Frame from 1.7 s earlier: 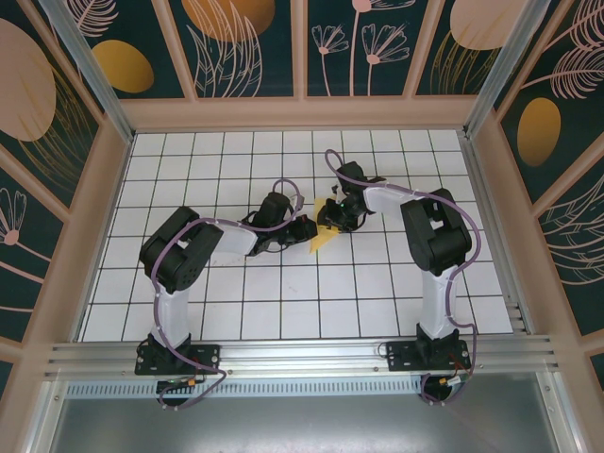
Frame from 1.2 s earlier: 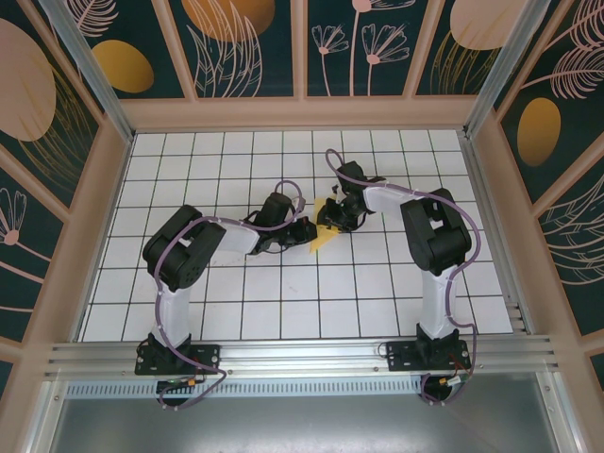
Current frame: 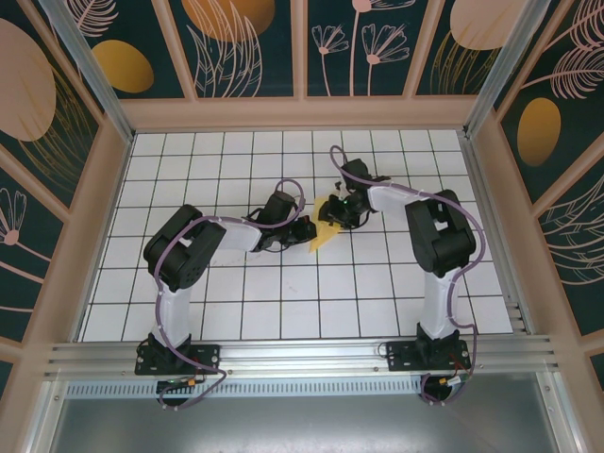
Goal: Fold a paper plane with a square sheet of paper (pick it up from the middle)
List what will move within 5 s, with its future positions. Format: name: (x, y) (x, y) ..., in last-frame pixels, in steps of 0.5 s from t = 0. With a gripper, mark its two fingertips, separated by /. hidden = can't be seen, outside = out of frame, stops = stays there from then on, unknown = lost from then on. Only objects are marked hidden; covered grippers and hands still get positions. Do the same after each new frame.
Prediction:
robot's left gripper: (314, 233)/(315, 233) (314, 233)/(315, 233) (314, 233)/(315, 233) (314, 233)/(315, 233) (314, 234)/(315, 233) (314, 234)/(315, 233) (314, 234)/(315, 234) (314, 234)/(315, 233) (313, 233)/(313, 233) (309, 217)/(310, 216) (314, 219)/(315, 219)
robot's right gripper: (322, 220)/(330, 224) (323, 215)/(325, 215) (322, 224)/(323, 225) (324, 219)/(325, 219) (321, 218)/(322, 219) (333, 201)/(334, 201) (344, 187)/(345, 188) (328, 213)/(328, 214) (323, 223)/(323, 223) stops

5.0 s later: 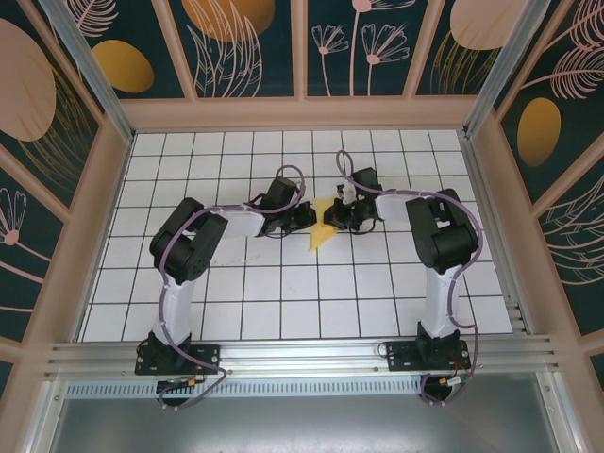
robot's right gripper: (323, 223)/(323, 223) (322, 225)/(323, 225) (315, 235)/(315, 235) (312, 240)/(313, 240) (311, 241)/(311, 241) (309, 241)/(309, 241) (319, 232)/(324, 234) (318, 226)/(321, 227) (315, 234)/(316, 234) (323, 224)/(324, 224) (325, 217)/(325, 217)

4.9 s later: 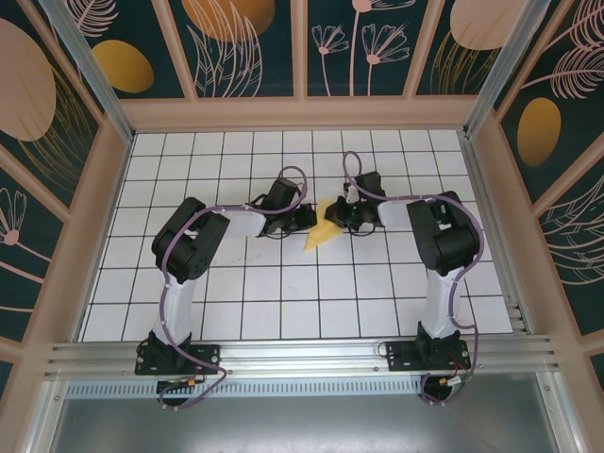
robot's left gripper: (314, 220)/(314, 220) (318, 221)/(321, 221) (317, 239)/(320, 239) (312, 242)/(314, 241) (309, 245)/(310, 245) (308, 244)/(308, 244) (309, 247)/(310, 247) (306, 251)/(306, 251) (322, 222)/(323, 222) (323, 227)/(323, 227) (322, 230)/(323, 230)

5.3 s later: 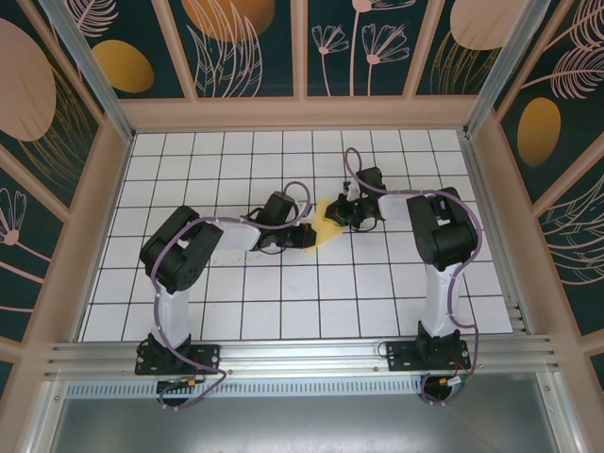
yellow folded paper: (327, 221) (327, 221) (328, 220) (329, 220) (329, 220) (327, 215) (325, 203) (321, 193) (314, 187) (313, 192) (281, 188)
robot's left gripper: (315, 241)/(316, 241) (305, 255)/(306, 255) (303, 220)/(308, 219) (310, 216)/(316, 214) (309, 217)/(315, 216) (305, 218)/(311, 216) (285, 222)/(299, 215) (296, 213)/(306, 203) (304, 213)/(309, 205) (307, 204)/(308, 203) (281, 195)/(282, 195)
robot's right gripper: (325, 218)/(326, 218) (325, 217)/(326, 218) (332, 196)/(339, 201) (335, 205)/(344, 211) (331, 207)/(338, 212) (323, 210)/(328, 215) (325, 210)/(325, 210) (320, 192)/(320, 192) (312, 184)/(312, 185) (311, 190)/(311, 190) (336, 182)/(346, 192)

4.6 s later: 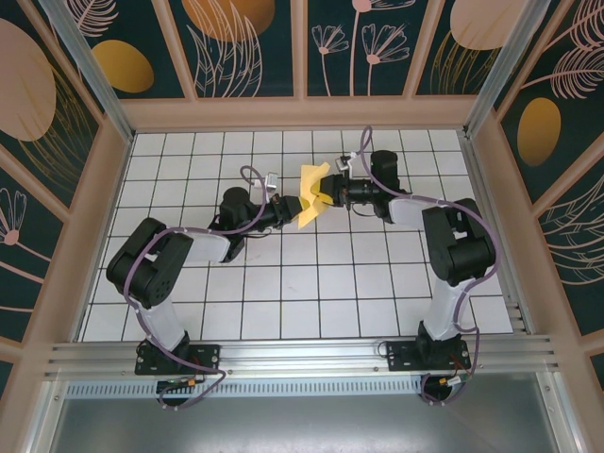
yellow folded paper: (313, 193) (273, 186) (270, 192) (276, 201) (283, 208) (291, 208) (299, 209) (307, 211) (312, 216) (317, 222) (321, 226)
robot's left gripper: (307, 204)/(308, 204) (273, 194)/(275, 193) (272, 213)/(275, 213) (273, 209)/(293, 208) (220, 214)/(247, 202) (212, 216)/(238, 201) (216, 216)/(243, 201) (223, 215)/(249, 200) (225, 216)/(250, 201) (242, 221)/(262, 205) (257, 228)/(276, 213)
robot's right gripper: (312, 189)/(313, 192) (339, 182)/(350, 192) (350, 191)/(364, 202) (343, 197)/(357, 206) (280, 213)/(290, 215) (273, 225)/(284, 226) (308, 220)/(319, 218) (287, 203)/(299, 204) (285, 216)/(296, 216) (307, 210)/(316, 212) (303, 199)/(316, 203)

